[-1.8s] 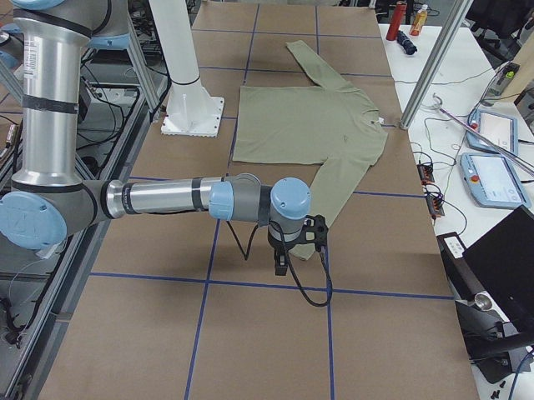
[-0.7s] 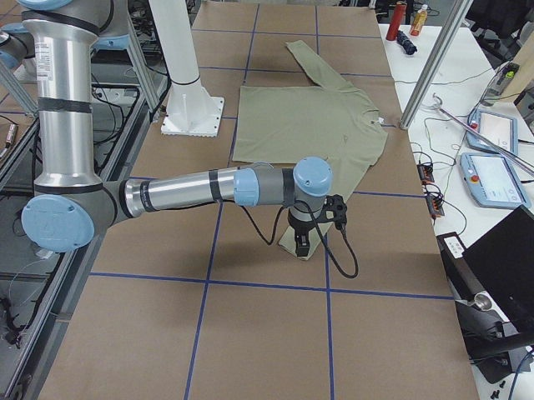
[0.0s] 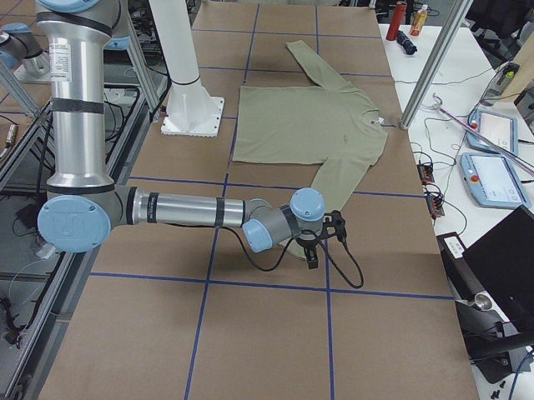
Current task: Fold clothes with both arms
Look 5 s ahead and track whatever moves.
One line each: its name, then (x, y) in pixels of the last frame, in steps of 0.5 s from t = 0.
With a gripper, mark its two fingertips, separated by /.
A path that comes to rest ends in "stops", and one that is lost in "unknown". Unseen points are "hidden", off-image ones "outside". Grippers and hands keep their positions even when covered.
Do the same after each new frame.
robot's right gripper: (305, 236)/(311, 262) (303, 235)/(307, 259) (296, 233)/(301, 255) (292, 236)/(297, 258) (292, 239)/(297, 261) (294, 241)/(297, 254) (295, 247)/(296, 249) (298, 239)/(298, 240) (316, 195)/(317, 196) (334, 141)/(334, 142) (342, 90)/(342, 91)

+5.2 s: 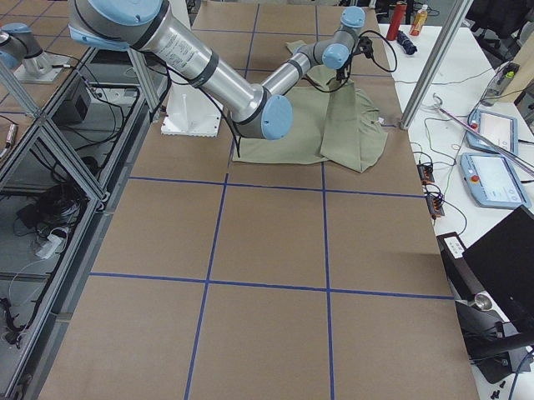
robot's left gripper: outside/(312, 2) outside/(312, 2) outside/(312, 2) outside/(312, 3) outside/(314, 6) (307, 14)/(306, 20) (297, 29)/(299, 36) (294, 36)/(297, 43) stops
robot's right gripper: (338, 80)/(339, 81) (322, 66)/(322, 66) (316, 63)/(317, 65) (309, 55)/(312, 65) (311, 56)/(315, 70) (321, 68)/(323, 82) (322, 101)/(326, 115) (321, 122)/(328, 138) (318, 125)/(325, 142) stops

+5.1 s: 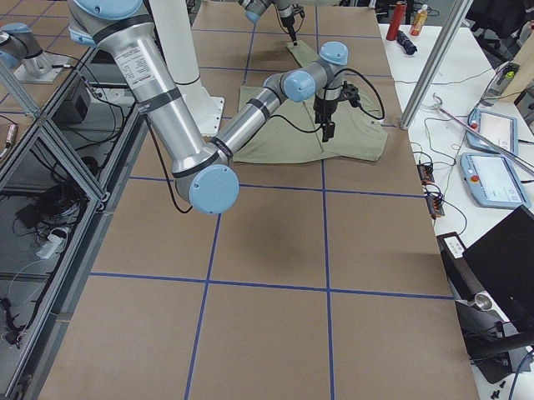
robot's left gripper: (292, 39)/(294, 46) (293, 41)/(294, 46) (293, 43)/(294, 45) (294, 44)/(294, 44) (303, 47)/(303, 47) (321, 53)/(321, 53) (330, 60)/(330, 60) (319, 90)/(319, 90) (310, 111)/(310, 111) (303, 125)/(306, 127) (296, 127)/(304, 134)
robot's right gripper: (317, 124)/(324, 141) (318, 124)/(325, 141) (318, 124)/(325, 141) (318, 124)/(325, 142) (311, 132)/(317, 150) (305, 150)/(309, 169) (302, 160)/(305, 180) stops

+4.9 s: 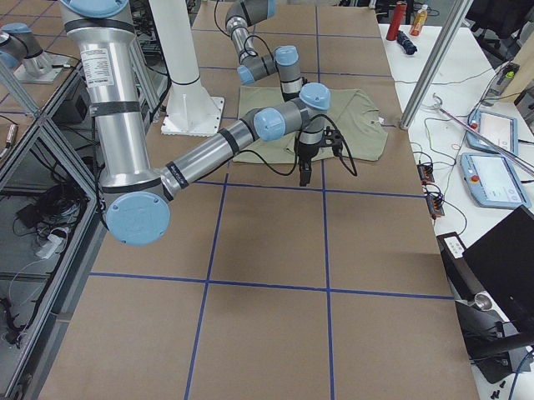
robot's left gripper: (295, 129)/(304, 135) (297, 113)/(303, 120) (284, 79)/(287, 87) (275, 61)/(275, 69) stops
robot's right gripper: (301, 164)/(303, 184) (299, 155)/(299, 174) (275, 145)/(274, 164) (249, 146)/(248, 163) (239, 148)/(237, 164) (238, 150)/(236, 166) (236, 150)/(234, 165) (236, 153)/(235, 164) (236, 155)/(235, 166) (236, 156)/(234, 166) (235, 161)/(235, 161)

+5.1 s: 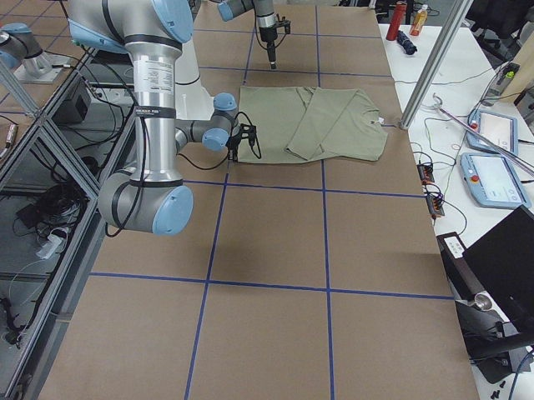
robot's left gripper: (273, 62)/(273, 69) (269, 65)/(269, 73) (250, 74)/(251, 83) (245, 79)/(246, 89) (243, 82)/(244, 92) (242, 84)/(243, 93) (242, 85)/(243, 94) (242, 86)/(243, 93) (242, 89)/(243, 91) (242, 84)/(242, 84) (239, 77)/(239, 77)
robot's right gripper: (235, 161)/(235, 161) (237, 157)/(237, 157) (241, 149)/(241, 149) (242, 147)/(242, 147) (242, 147)/(242, 147) (243, 147)/(242, 147) (243, 146)/(243, 147) (243, 147)/(243, 147) (243, 147)/(243, 147) (244, 146)/(244, 146) (236, 142)/(236, 142)

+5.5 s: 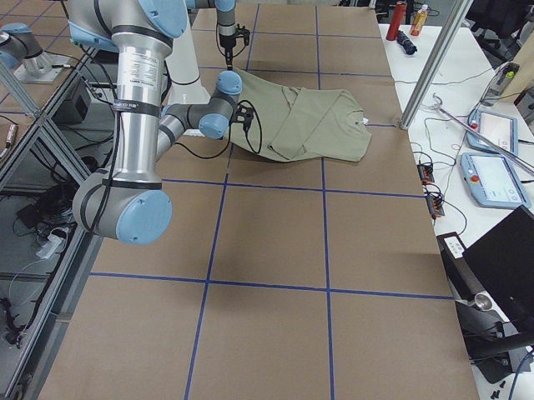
olive green long-sleeve shirt: (297, 120) (295, 121) (294, 122) (303, 121) (309, 121) (312, 121) (315, 121) (318, 121) stops
robot's left gripper: (227, 67)/(226, 68) (224, 68)/(224, 68) (249, 61)/(249, 62) (268, 55)/(268, 55) (287, 56)/(287, 56) (309, 62)/(309, 63) (320, 71)/(320, 71) (327, 72)/(327, 73) (331, 75)/(331, 75) stops
robot's right gripper: (215, 134)/(215, 134) (217, 130)/(217, 131) (244, 127)/(244, 127) (281, 118)/(281, 118) (313, 118)/(313, 119) (325, 129)/(325, 130) (335, 138)/(335, 138) (345, 138)/(344, 138) (348, 139)/(348, 139) (351, 141)/(351, 141) (353, 143)/(353, 143)

